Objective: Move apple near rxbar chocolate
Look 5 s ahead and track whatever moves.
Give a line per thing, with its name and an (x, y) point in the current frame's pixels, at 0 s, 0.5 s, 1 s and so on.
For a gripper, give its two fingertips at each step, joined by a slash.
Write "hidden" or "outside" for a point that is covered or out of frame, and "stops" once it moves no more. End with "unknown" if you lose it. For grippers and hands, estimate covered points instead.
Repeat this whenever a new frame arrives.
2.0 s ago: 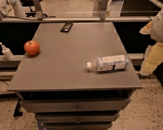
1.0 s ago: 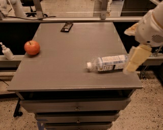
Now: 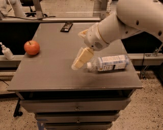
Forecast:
robot gripper with yellow fingers: (74, 68)/(78, 34) (72, 68)/(77, 35) (67, 67)/(73, 36) (63, 66)/(68, 36) (56, 64)/(63, 35) (49, 61)/(57, 34) (42, 57)/(52, 33) (36, 56)/(48, 35) (31, 56)/(45, 37) (29, 53)/(41, 39) (28, 51)/(36, 41)

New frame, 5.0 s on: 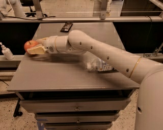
red apple: (32, 47) (35, 46) (37, 45) (43, 41) (48, 36) (56, 31) (67, 24) (73, 22) (74, 24) (75, 25) (75, 26)
robot gripper with yellow fingers: (28, 51)/(36, 41) (31, 50)/(39, 40) (34, 49)/(42, 38) (39, 45)/(47, 34) (45, 41)/(52, 30) (52, 36)/(60, 25) (64, 28)/(72, 18) (69, 25)/(77, 17) (71, 26)/(78, 19) (71, 27)/(79, 20) (72, 27)/(79, 21)

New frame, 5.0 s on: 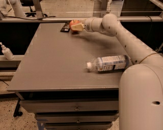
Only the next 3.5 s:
robot gripper with yellow fingers: (72, 27)/(79, 21) (72, 28)/(79, 22) (71, 29)/(80, 22) (69, 32)/(82, 21) (70, 32)/(84, 20) (72, 30)/(88, 17) (77, 27)/(94, 12) (80, 26)/(100, 9)

